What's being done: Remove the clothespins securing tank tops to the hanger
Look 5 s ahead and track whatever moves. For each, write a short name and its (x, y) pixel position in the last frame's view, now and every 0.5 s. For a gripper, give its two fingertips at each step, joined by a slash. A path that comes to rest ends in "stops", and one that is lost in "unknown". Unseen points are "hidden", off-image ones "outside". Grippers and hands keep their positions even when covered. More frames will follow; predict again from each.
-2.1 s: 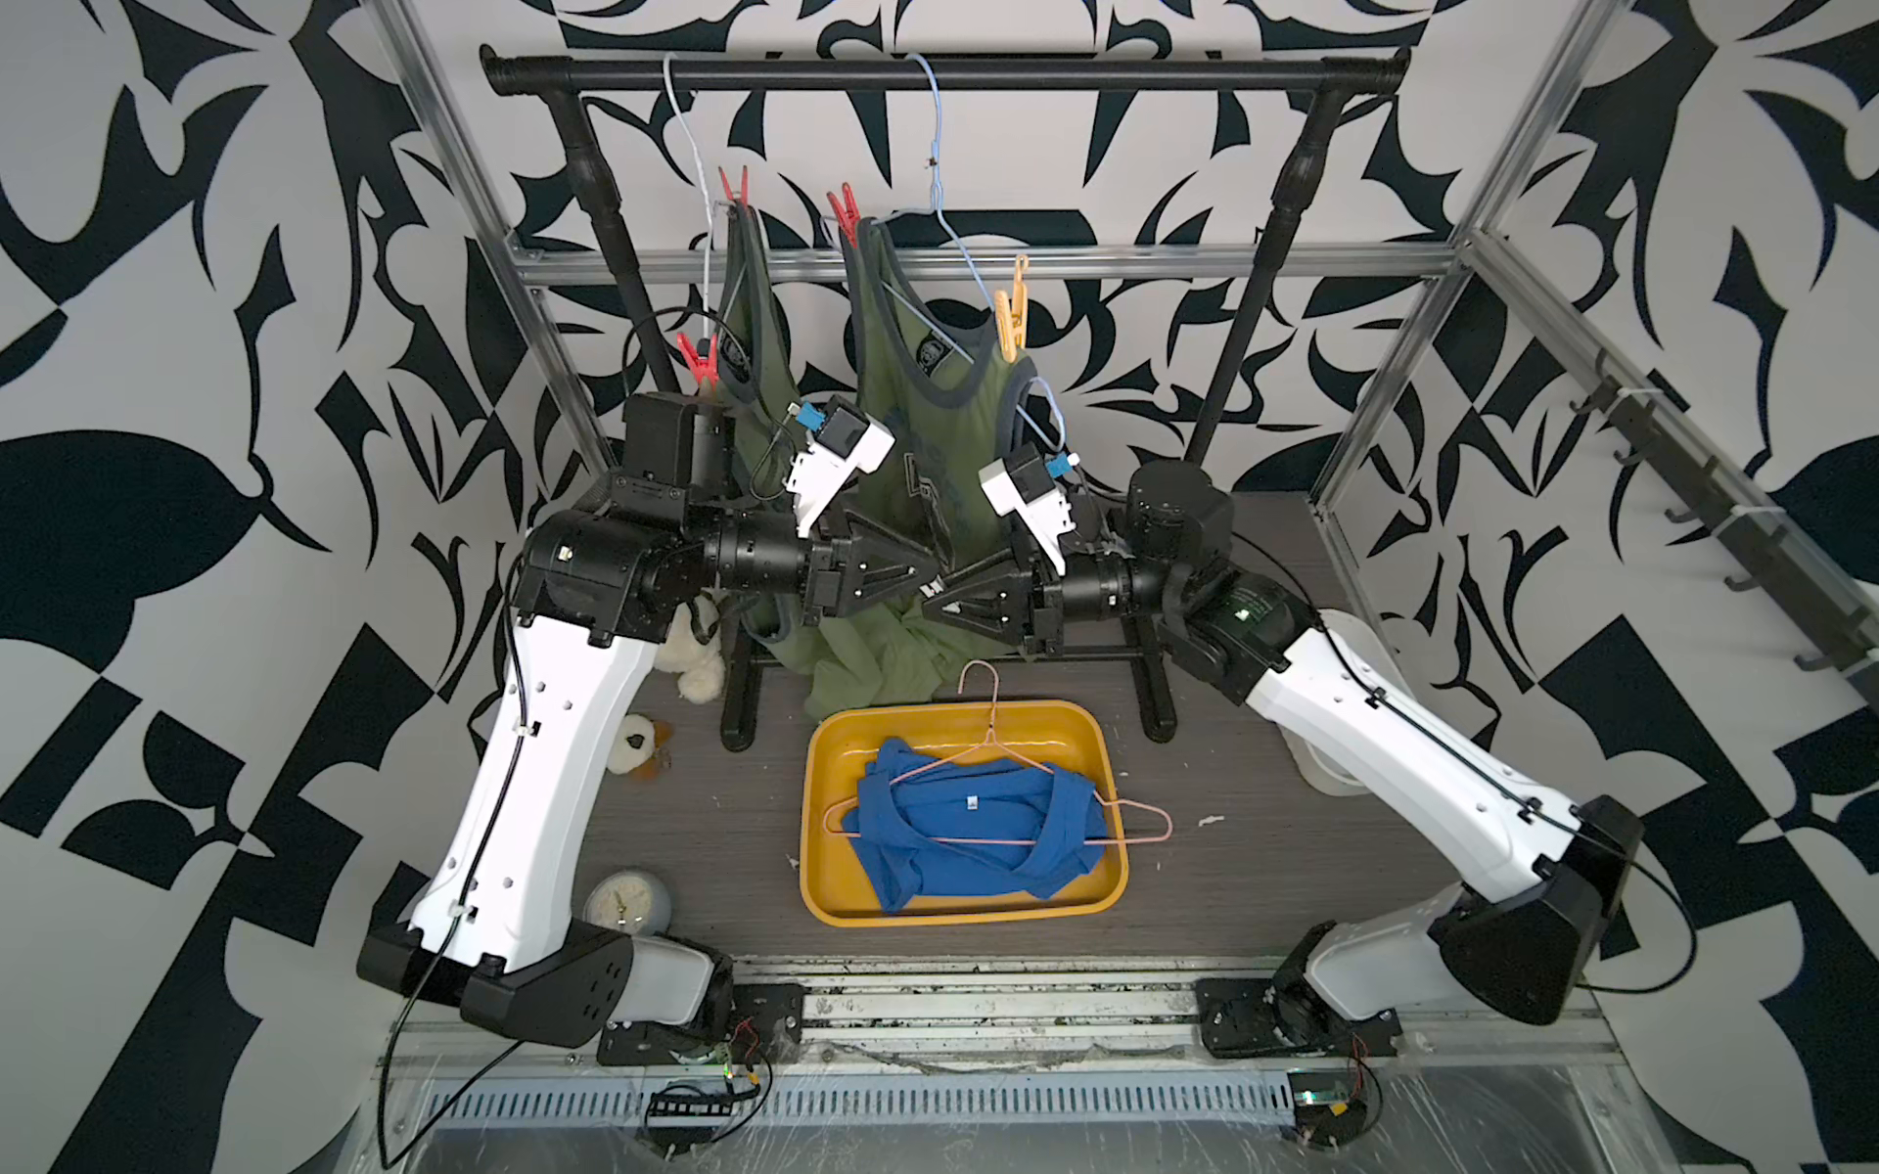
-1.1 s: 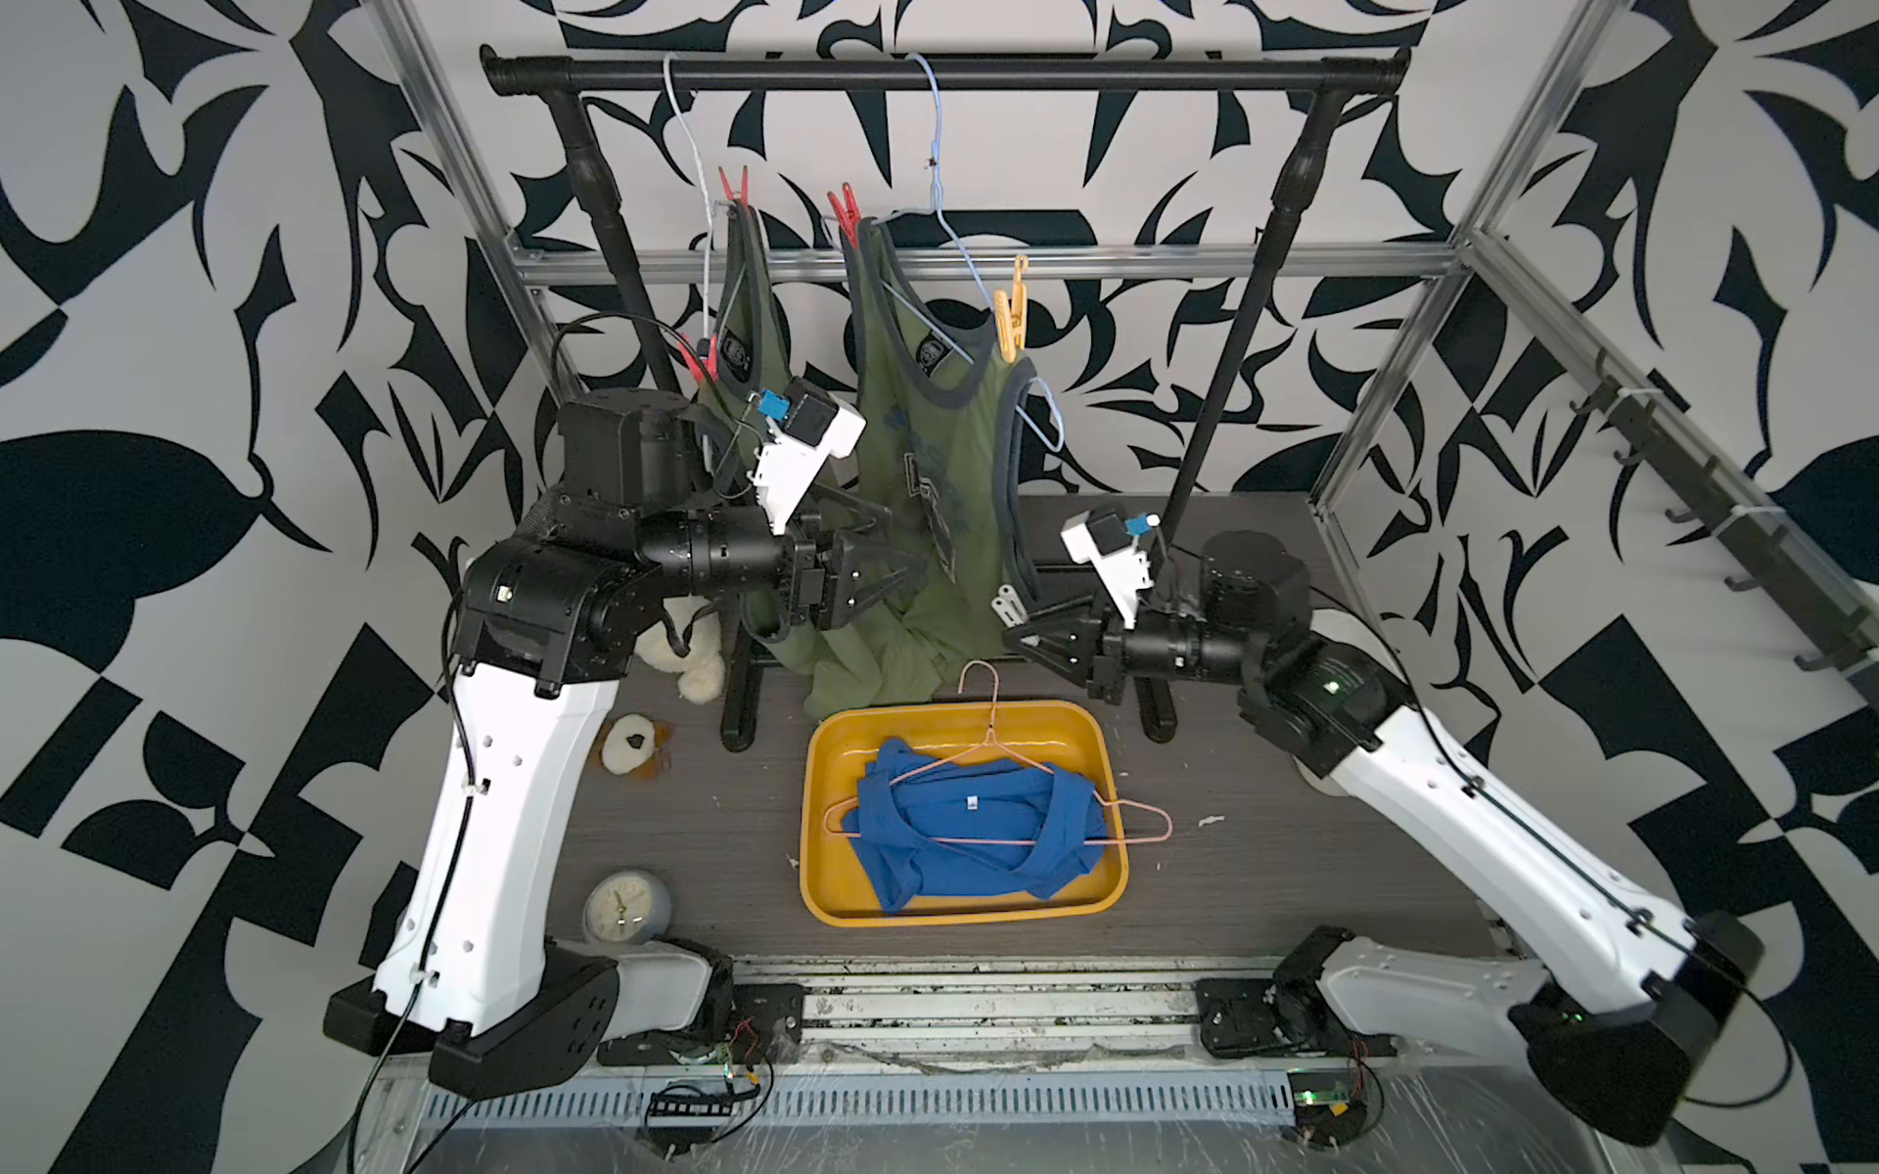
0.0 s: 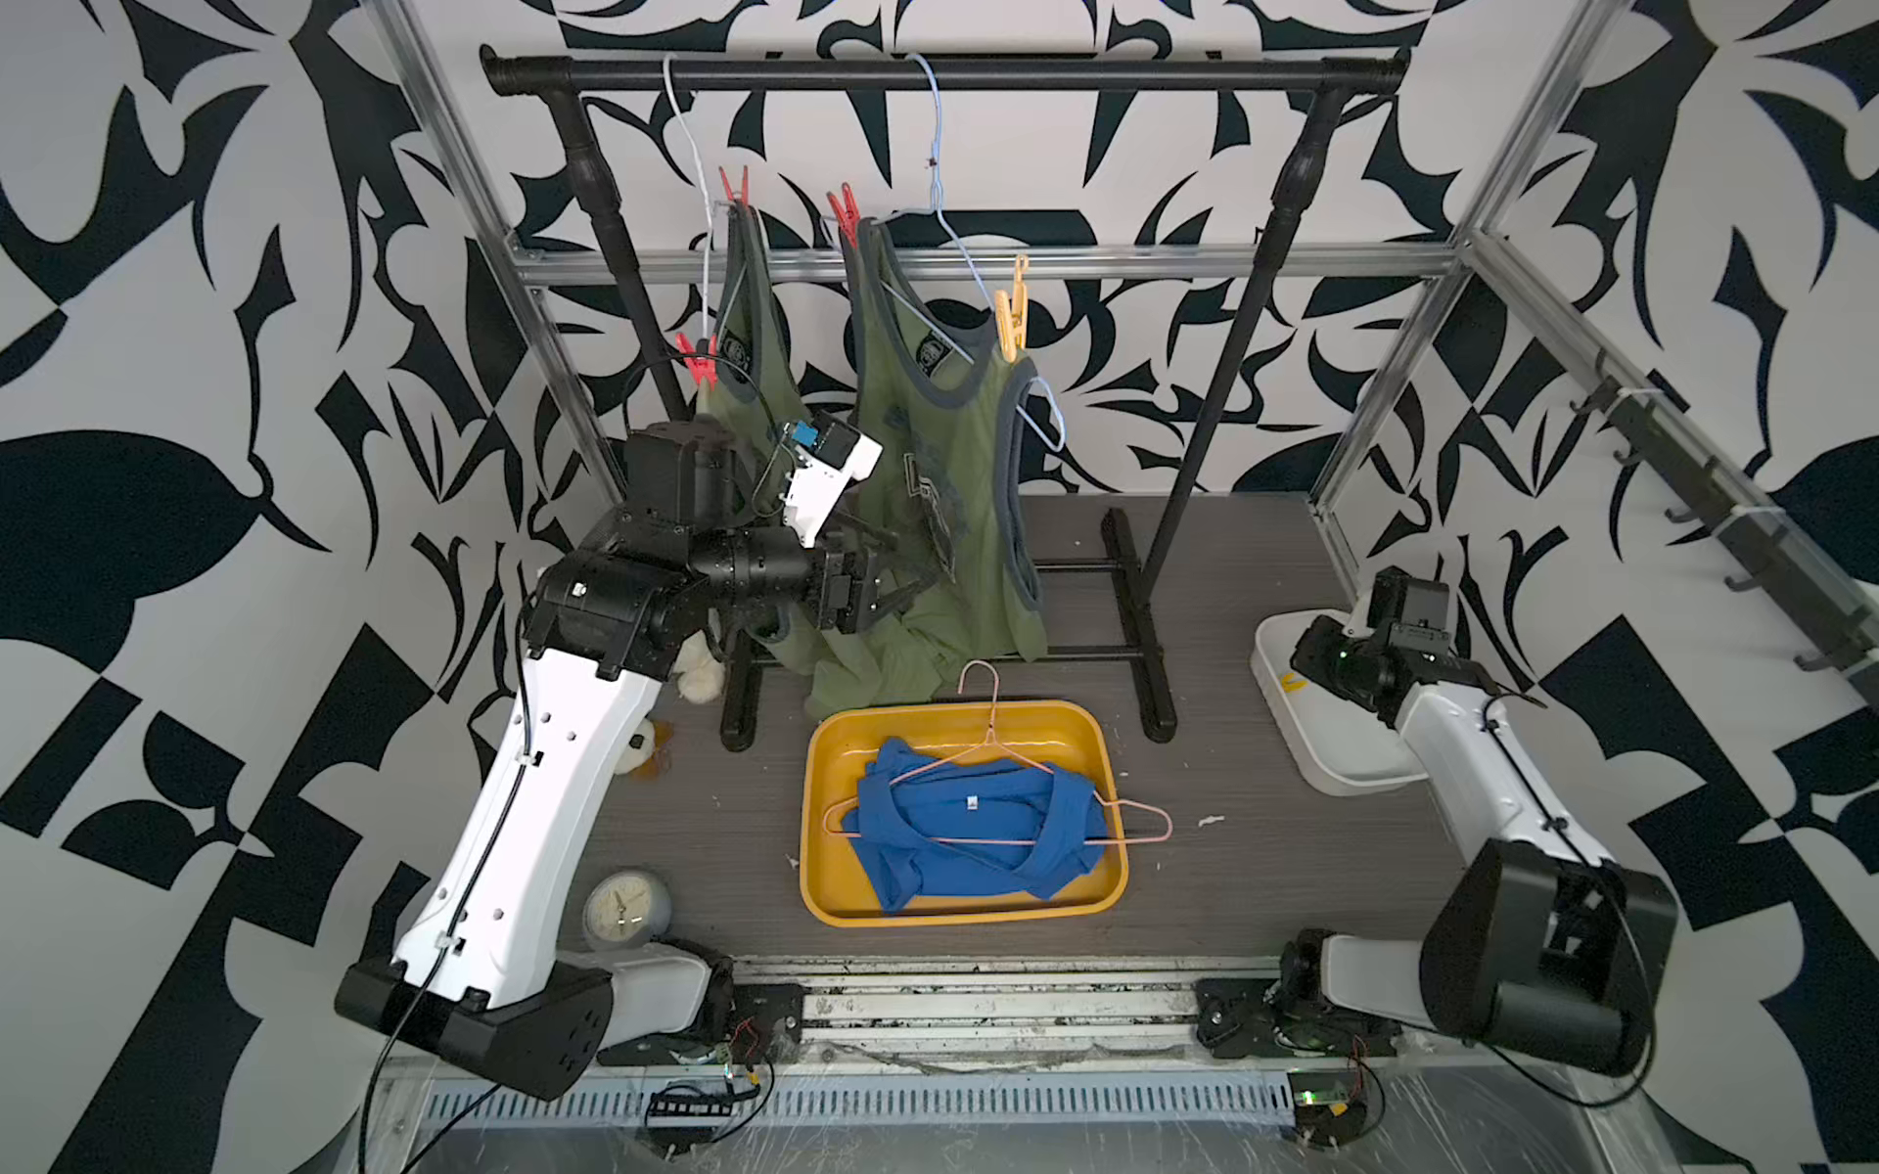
pink wire hanger: (995, 781) (995, 781) (995, 781) (995, 781) (995, 781) (995, 781) (992, 782) (986, 783) (991, 775) (1009, 754) (1026, 734)
robot's left gripper: (896, 543)/(931, 576) (898, 554)/(932, 587) (899, 554)/(933, 587) (887, 585)/(920, 628) (861, 622)/(889, 687) (864, 635)/(892, 695) (865, 640)/(893, 699) (866, 639)/(894, 698) (856, 600)/(896, 651) (838, 618)/(882, 653) (825, 641)/(871, 667)
robot's right gripper: (1301, 651)/(1308, 655) (1298, 693)/(1305, 699) (1293, 688)/(1310, 702) (1186, 615)/(1196, 618) (1029, 712)/(1038, 711) (1001, 730)/(1012, 727) (984, 741)/(992, 739) (981, 744)/(981, 744) (984, 739)/(984, 739) (1002, 703)/(1002, 702) (1028, 681)/(1029, 681)

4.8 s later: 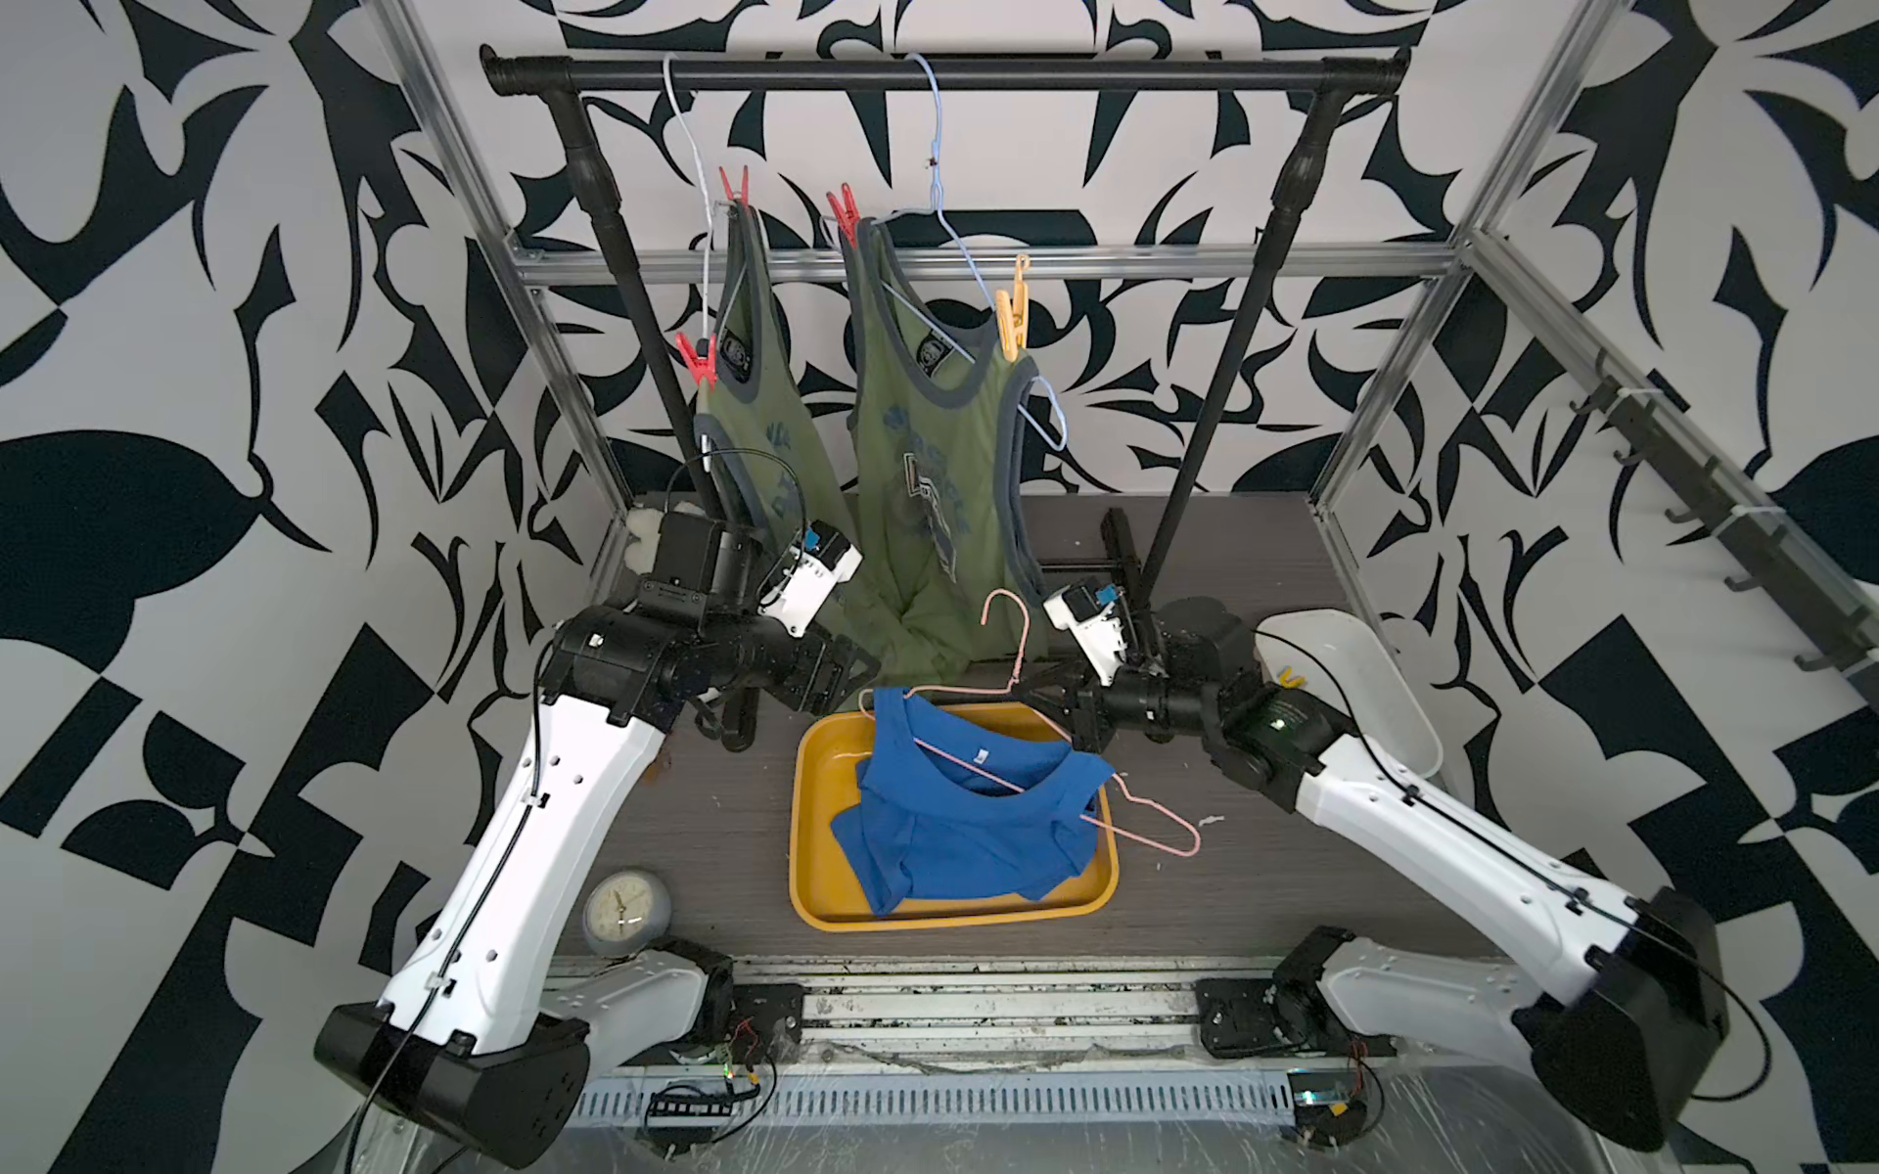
pink wire hanger: (1022, 740) (1033, 725) (1032, 721) (1030, 716) (1030, 716) (1032, 718) (1023, 701) (991, 679) (962, 668) (936, 640) (935, 599)
robot's left gripper: (829, 638)/(874, 668) (824, 641)/(876, 666) (826, 635)/(878, 657) (846, 642)/(893, 664) (851, 642)/(874, 652) (853, 644)/(853, 644) (832, 638)/(832, 638) (841, 675)/(844, 677) (817, 716)/(837, 735) stops
robot's right gripper: (1017, 690)/(1017, 690) (1021, 677)/(1021, 677) (1022, 654)/(1023, 654) (1007, 660)/(1007, 660) (1006, 660)/(1006, 660) (1013, 664)/(1013, 664) (1039, 666)/(1039, 666) (1001, 645)/(1001, 645) (974, 636)/(974, 635) (951, 620)/(951, 620) (976, 584)/(976, 584)

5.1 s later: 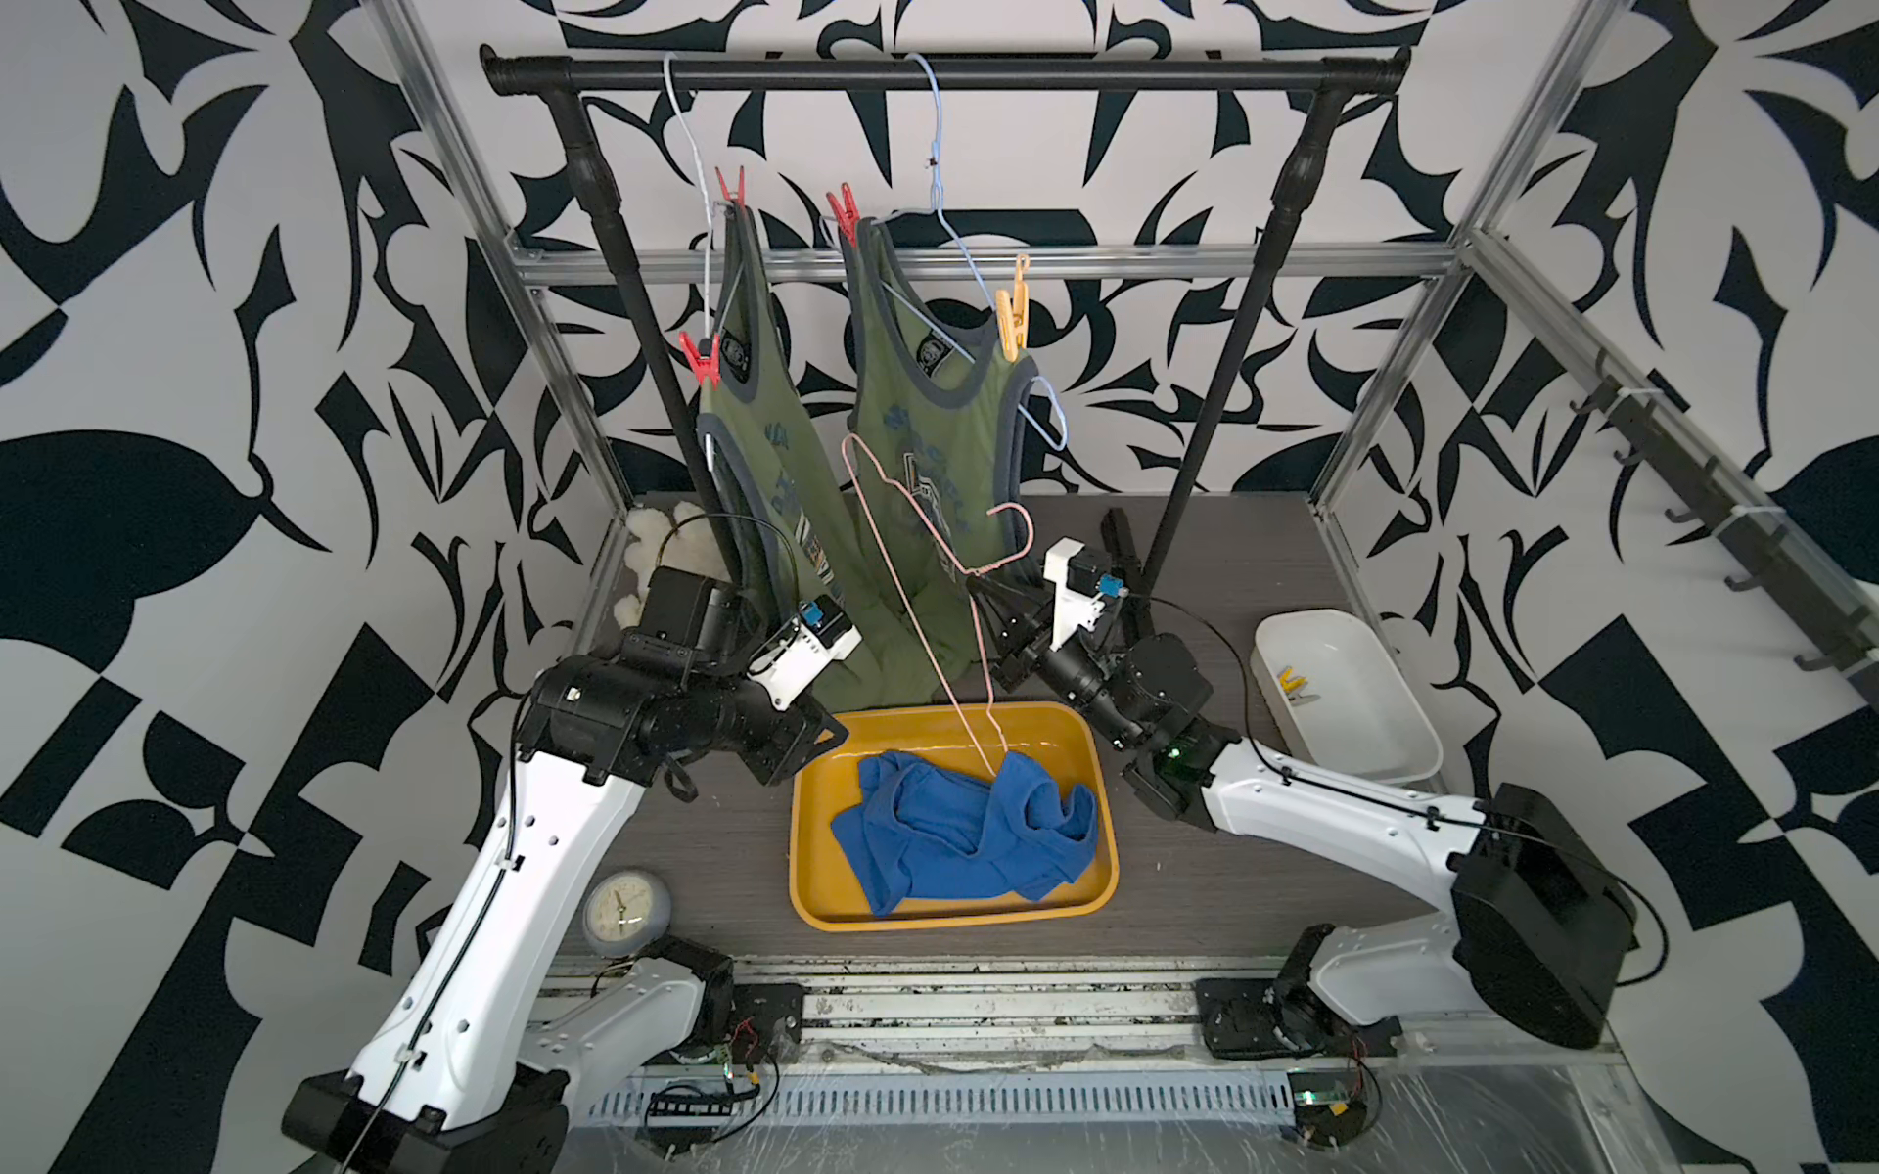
pink wire hanger: (936, 590) (928, 561) (984, 571) (1126, 660) (1199, 639) (1172, 534) (1125, 417) (1149, 328) (1171, 266) (1176, 225) (1178, 195)
robot's left gripper: (822, 713)/(841, 734) (820, 704)/(840, 725) (820, 675)/(842, 700) (830, 642)/(854, 672) (823, 623)/(853, 652) (823, 617)/(855, 648) (836, 612)/(867, 641) (846, 602)/(875, 630) stops
robot's right gripper: (973, 583)/(973, 583) (962, 542)/(962, 542) (1003, 541)/(1003, 541) (1143, 612)/(1143, 612) (1202, 583)/(1202, 583) (1185, 492)/(1185, 492) (1090, 362)/(1091, 362) (1169, 274)/(1170, 274) (1173, 222)/(1173, 222) (1173, 189)/(1173, 189) (1206, 136)/(1206, 136)

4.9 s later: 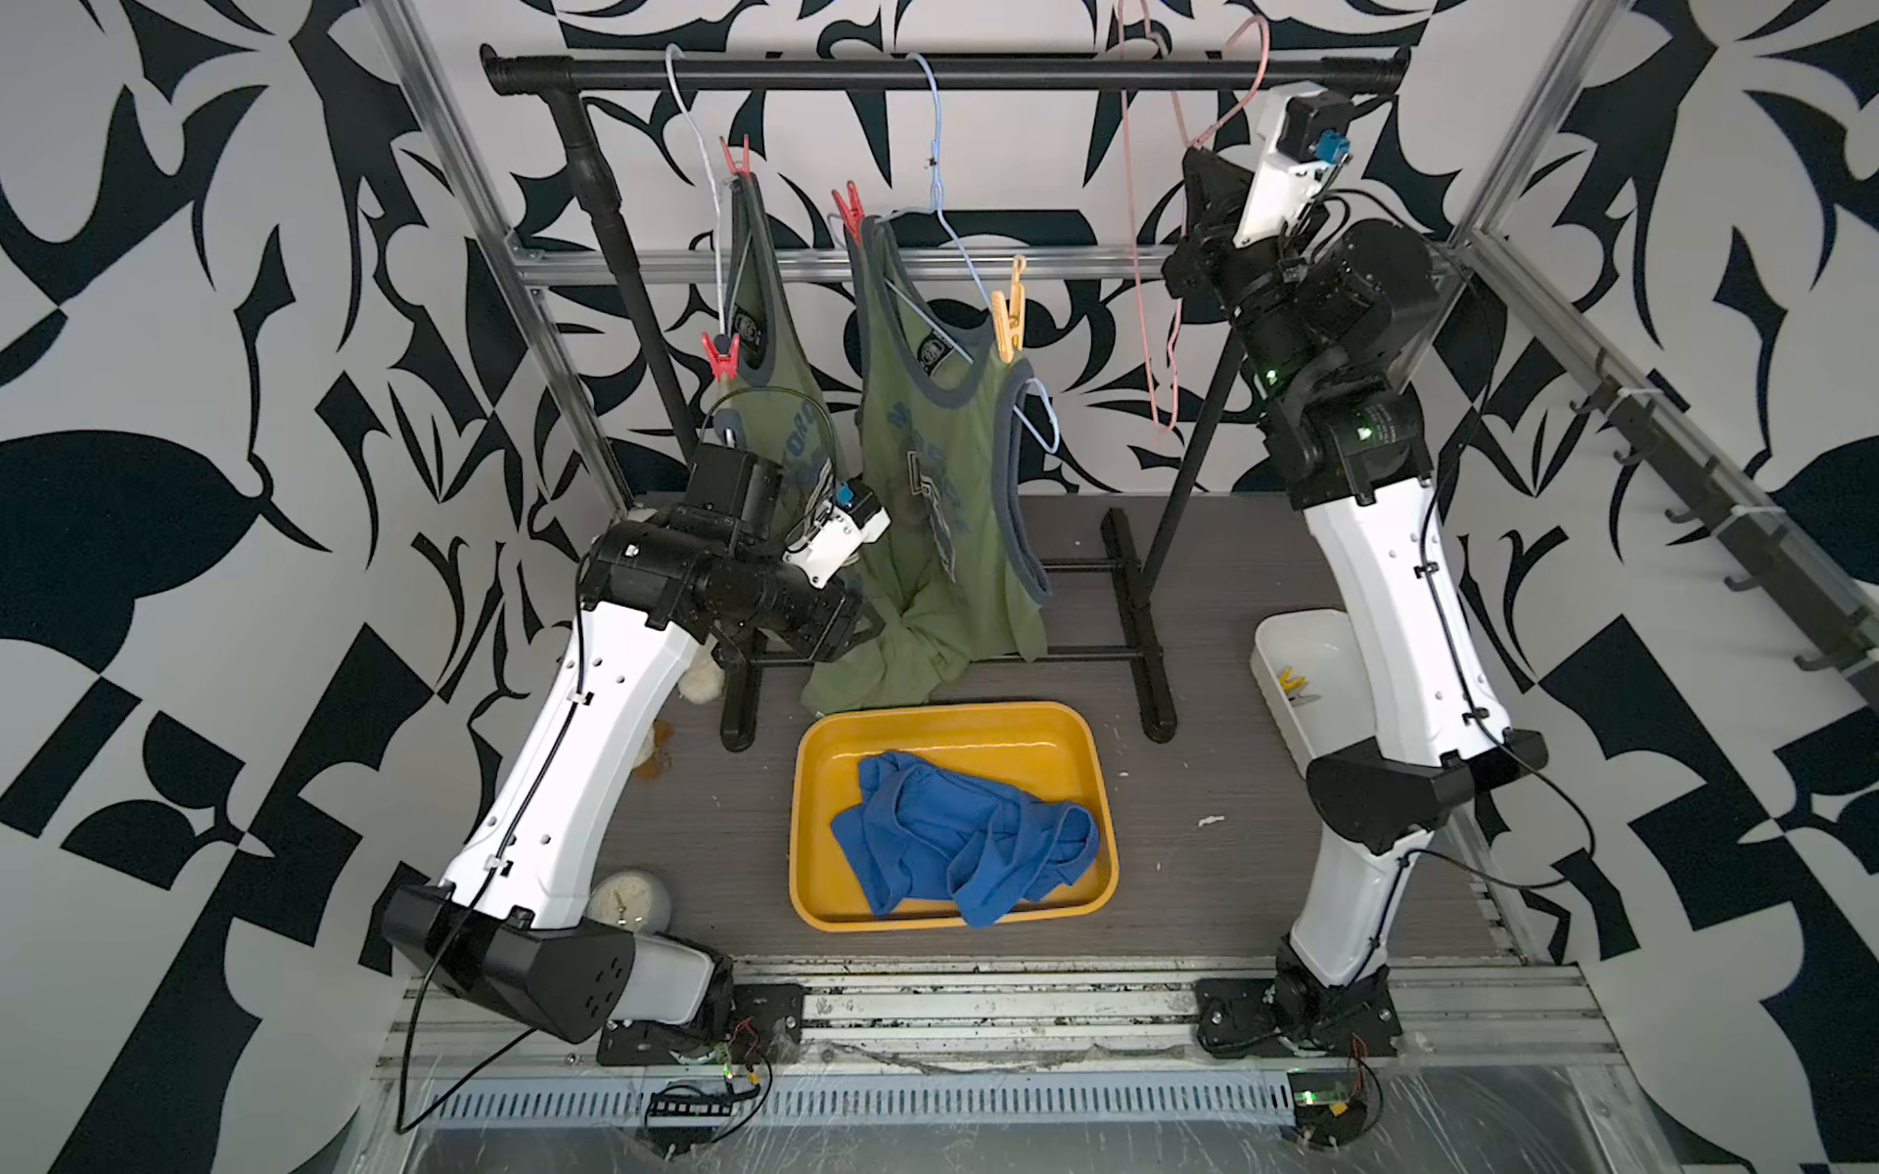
pink wire hanger: (1177, 194) (1183, 201) (1190, 224) (1198, 255) (1206, 262) (1214, 269) stops
robot's left gripper: (847, 603)/(876, 627) (848, 607)/(877, 630) (849, 607)/(877, 630) (851, 583)/(881, 609) (856, 579)/(887, 606) (888, 593)/(914, 620) (890, 601)/(916, 631) stops
robot's right gripper: (1193, 151)/(1193, 151) (1206, 147)/(1207, 147) (1192, 168)/(1192, 168) (1183, 183)/(1212, 180) (1234, 235)/(1267, 232) (1141, 306)/(1160, 295) (1027, 404)/(1048, 395) (994, 421)/(1016, 410) (1078, 363)/(1109, 348) (1016, 371)/(1048, 359) (1043, 358)/(1077, 345)

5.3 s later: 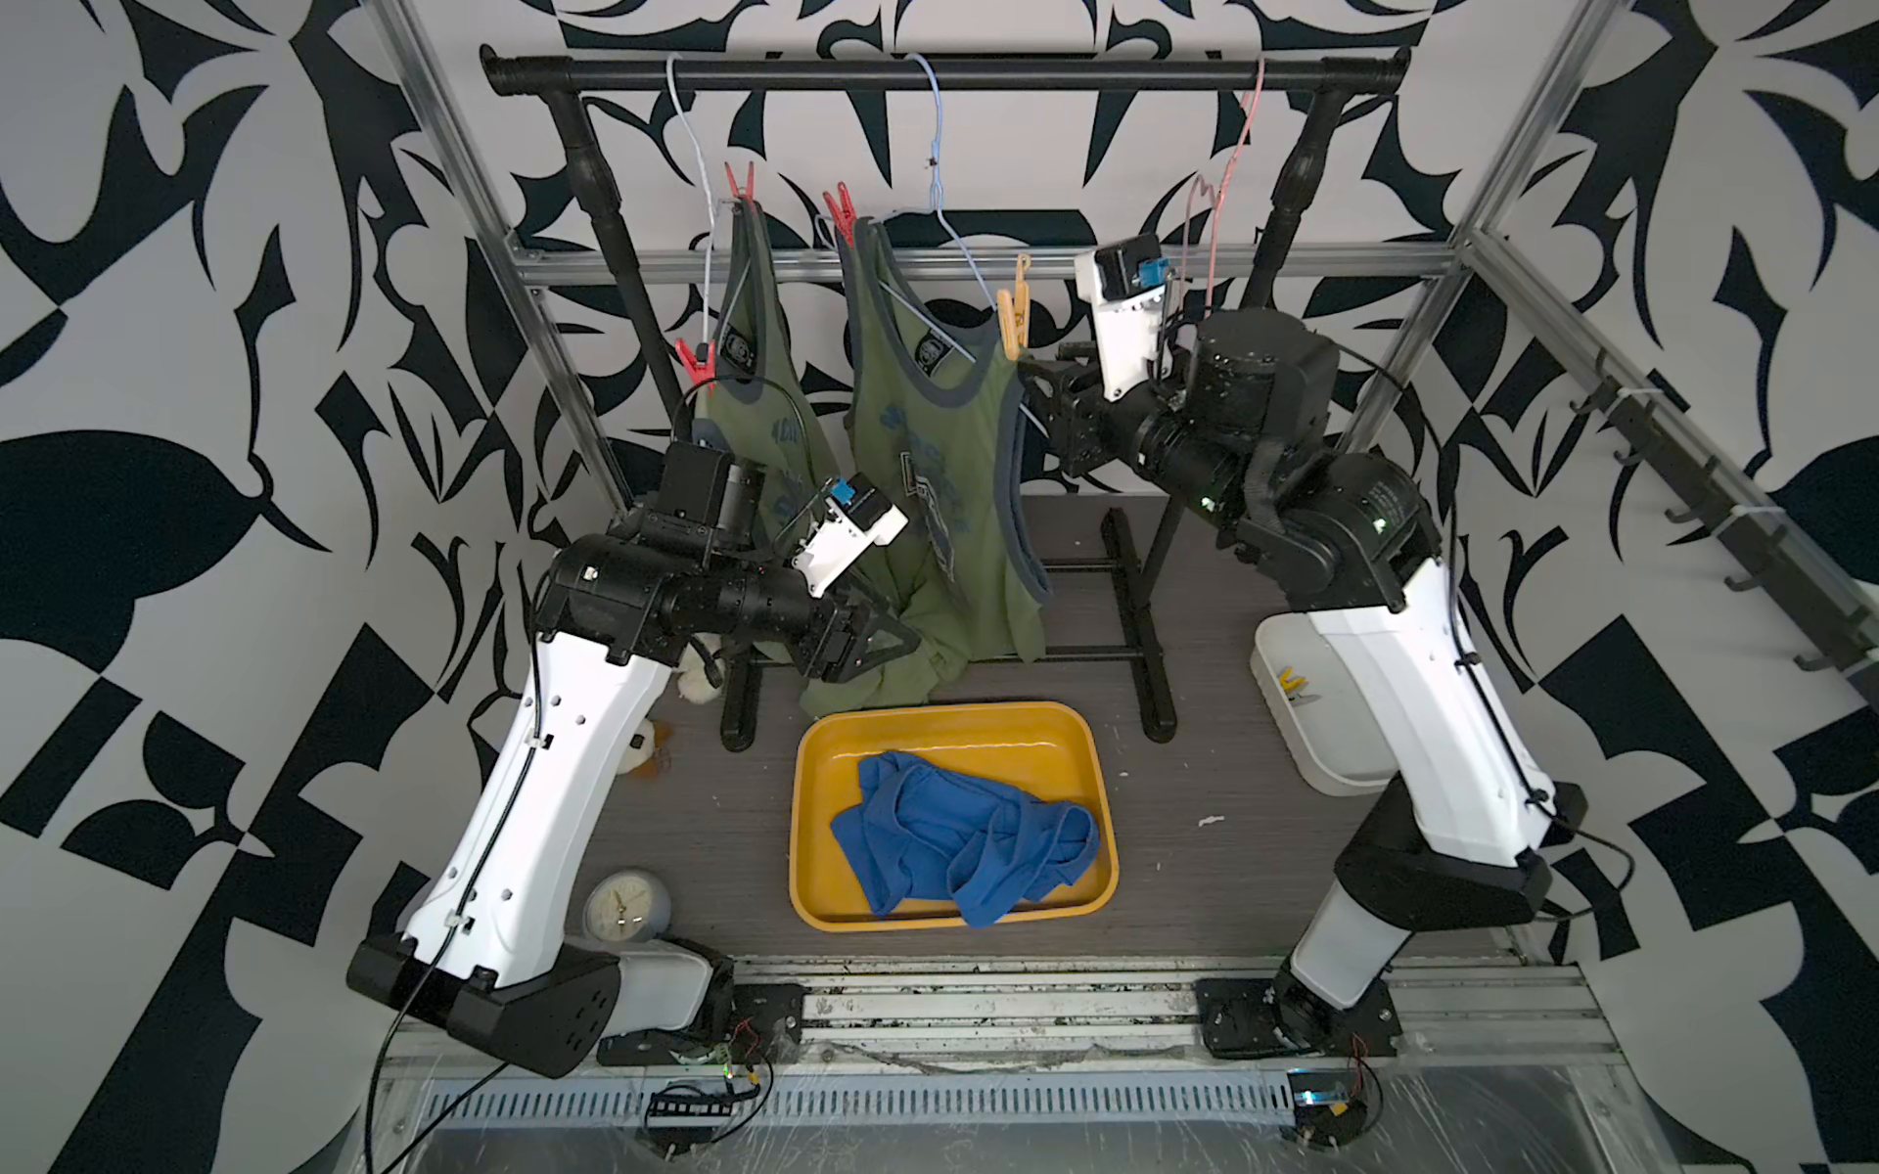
green tank top: (943, 481) (943, 481) (937, 478) (929, 475) (921, 471) (919, 465) (917, 453) (921, 437) (936, 421) (982, 439) (1046, 421)
light blue wire hanger: (945, 276) (945, 276) (935, 271) (920, 264) (905, 257) (905, 245) (915, 227) (936, 202) (972, 175) (1028, 197) (1115, 170)
yellow clothespin: (1013, 311) (1010, 313) (1004, 309) (991, 306) (978, 303) (980, 294) (991, 281) (1018, 269) (1065, 256) (1134, 280) (1283, 282)
red clothespin: (843, 211) (846, 208) (835, 204) (822, 198) (808, 192) (807, 183) (815, 160) (828, 134) (855, 110) (896, 123) (947, 63)
robot's left gripper: (886, 607)/(912, 643) (885, 608)/(911, 645) (885, 608)/(911, 646) (884, 608)/(911, 646) (883, 608)/(910, 646) (881, 607)/(908, 645) (878, 602)/(906, 641) (876, 603)/(905, 643) (880, 608)/(907, 649) (859, 589)/(887, 644) (840, 605)/(872, 666)
robot's right gripper: (1018, 367)/(1050, 354) (1001, 389)/(1023, 380) (992, 401)/(1011, 393) (1002, 397)/(1003, 396) (991, 387)/(991, 387) (985, 377)/(986, 377) (989, 365)/(989, 365) (1015, 334)/(1015, 334) (1053, 339)/(1053, 339) (1110, 371)/(1110, 370) (1234, 383)/(1234, 383)

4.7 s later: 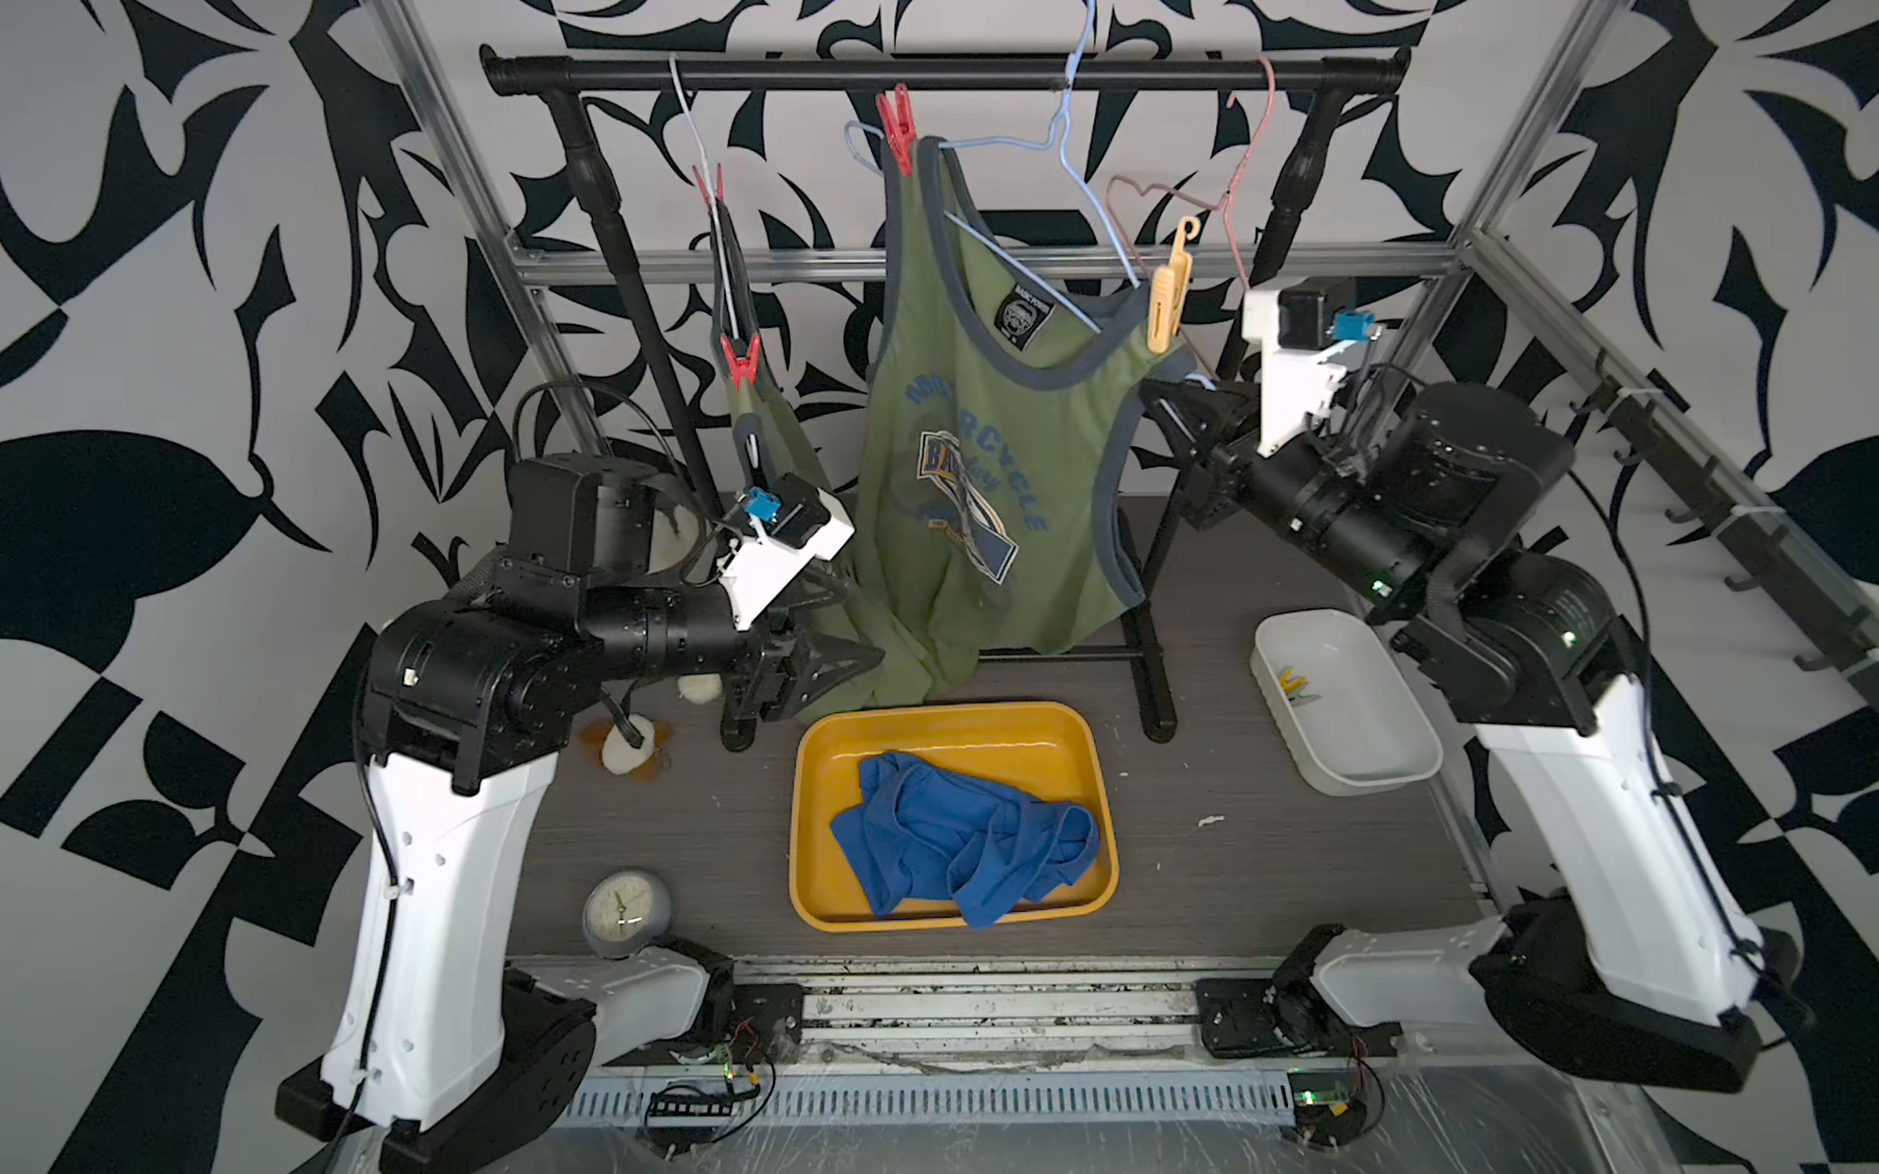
green tank top: (1007, 443) (1067, 411) (1105, 406) (1162, 394) (1110, 512) (1040, 514) (965, 616) (934, 678) (914, 710) stops
light blue wire hanger: (1048, 203) (1155, 156) (1243, 147) (1399, 102) (1224, 191) (1112, 212) (985, 348) (934, 471) (902, 539) (888, 547) (873, 555)
yellow clothespin: (1171, 288) (1347, 283) (1477, 308) (1712, 315) (1489, 359) (1337, 355) (1161, 438) (1084, 512) (1040, 554) (1026, 557) (1020, 564)
red clothespin: (898, 126) (974, 34) (1007, 23) hidden (1002, 39) (900, 93) (819, 279) hidden (722, 543) (704, 552) (684, 565)
robot's left gripper: (846, 593)/(877, 654) (834, 612)/(866, 676) (811, 636)/(843, 713) (801, 642)/(835, 724) (796, 654)/(828, 742) (790, 657)/(823, 749) (773, 636)/(811, 738) (803, 490)/(847, 566) (862, 445)/(893, 497) (876, 452)/(892, 490) (887, 470)/(889, 475)
robot's right gripper: (1147, 384)/(1147, 383) (1274, 393)/(1274, 393) (1353, 423)/(1354, 423) (1509, 432)/(1509, 432) (1330, 476)/(1330, 476) (1243, 459)/(1244, 459) (1125, 541)/(1125, 540) (1065, 613)/(1065, 612) (1050, 637)/(1050, 637) (1035, 642)/(1035, 641) (1034, 648)/(1035, 647)

